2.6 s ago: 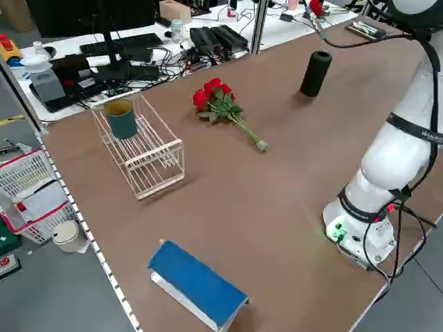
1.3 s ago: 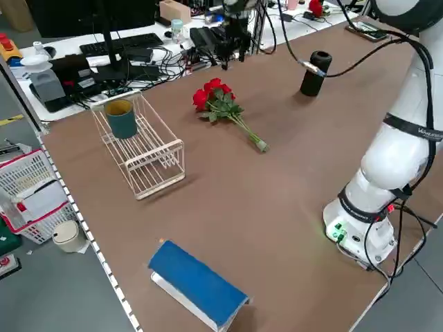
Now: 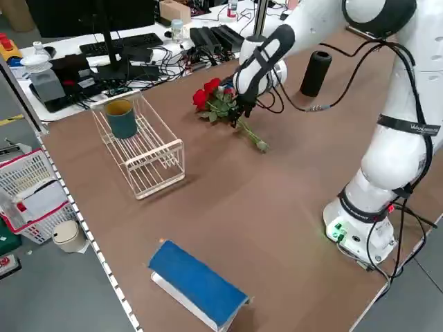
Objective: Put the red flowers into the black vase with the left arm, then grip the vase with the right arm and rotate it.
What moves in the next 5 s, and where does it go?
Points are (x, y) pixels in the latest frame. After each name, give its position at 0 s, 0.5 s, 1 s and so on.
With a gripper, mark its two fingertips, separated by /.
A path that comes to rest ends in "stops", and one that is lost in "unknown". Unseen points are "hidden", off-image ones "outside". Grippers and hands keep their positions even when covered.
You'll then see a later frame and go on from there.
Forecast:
red rose bouquet: (223, 107) (221, 109) (219, 110) (217, 110) (215, 105) (208, 74) (216, 47) (247, 27) (279, 7) (301, 2) (315, 1)
left gripper: (233, 127)/(247, 117) (232, 128)/(242, 120) (230, 129)/(237, 123) (228, 128)/(233, 125) (224, 120)/(229, 118) (222, 90)/(226, 86) (229, 62)/(234, 59) (253, 39)/(257, 36) (276, 16)/(281, 13) outside outside

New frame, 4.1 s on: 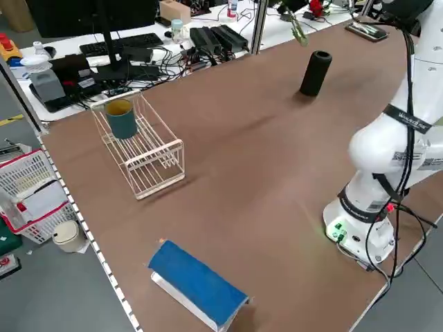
red rose bouquet: (285, 3) (304, 2) (317, 1) (325, 0) (333, 0) (337, 0) (336, 0) (337, 0) (337, 1) (337, 3) (336, 8)
left gripper: (281, 11)/(286, 8) outside outside outside outside (333, 7)/(335, 3) (332, 12)/(334, 7) (332, 15)/(334, 11) (332, 18)/(334, 13) (331, 22)/(333, 17) (329, 26)/(331, 22)

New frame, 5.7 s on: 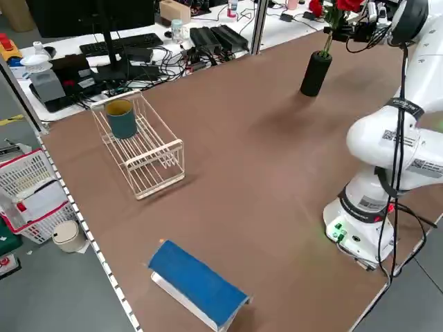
red rose bouquet: (335, 15) (334, 20) (333, 24) (332, 28) (332, 32) (331, 35) (329, 38) (328, 40) (327, 39) stops
left gripper: (325, 33)/(328, 28) (324, 37)/(327, 33) (323, 42)/(326, 38) (323, 47)/(327, 38) (325, 50)/(329, 36) (328, 51)/(331, 34) (331, 51)/(334, 33) (335, 51)/(338, 31) (342, 46)/(344, 27) (350, 41)/(349, 23) (355, 38)/(353, 21)

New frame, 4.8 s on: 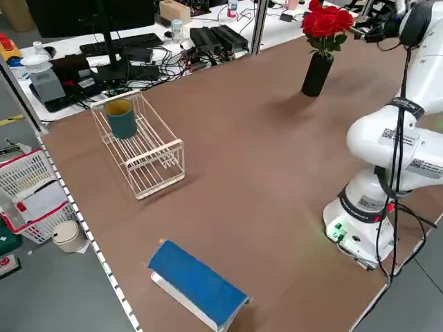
left gripper: (355, 38)/(353, 21) outside outside outside outside outside (242, 9)/(260, 3) (249, 26)/(269, 21) (250, 23)/(270, 18) (251, 18)/(270, 14) (251, 13)/(270, 9)
right gripper: outside outside outside (342, 15)/(355, 19) (338, 22)/(352, 26) (333, 29)/(348, 34) (328, 37)/(343, 43) (325, 44)/(342, 49) (324, 48)/(341, 54) (322, 50)/(339, 56) (321, 52)/(337, 58)

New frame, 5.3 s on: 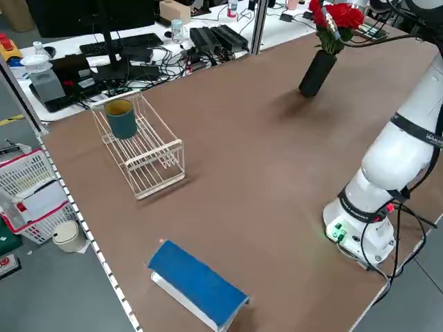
red rose bouquet: (334, 33) (338, 31) (342, 30) (345, 35) (348, 39) (348, 39) (346, 43) (345, 48) (344, 54) (344, 49) (343, 45)
black cylindrical vase: (318, 73) (320, 68) (322, 63) (325, 65) (328, 68) (328, 68) (328, 66) (327, 64) (327, 61) (326, 63) (326, 65)
left gripper: (251, 10)/(271, 6) (250, 7)/(269, 3) (248, 5)/(267, 1) (242, 9)/(260, 2) (235, 14)/(253, 4) (232, 16)/(250, 6) stops

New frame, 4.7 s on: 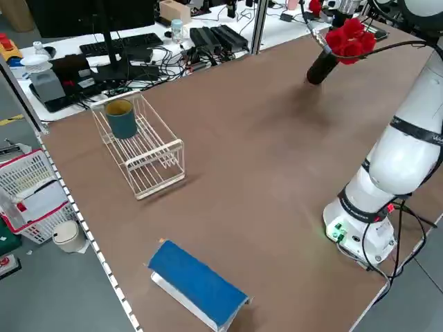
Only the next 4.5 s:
red rose bouquet: (344, 46) (343, 43) (341, 41) (339, 39) (336, 38) stops
right gripper: (322, 50)/(337, 59) (322, 51)/(337, 59) (321, 51)/(337, 58) (321, 51)/(337, 58) (320, 51)/(338, 57) (320, 50)/(338, 57) (319, 49)/(339, 56) (320, 47)/(340, 54) (321, 44)/(341, 51) (322, 41)/(342, 48)

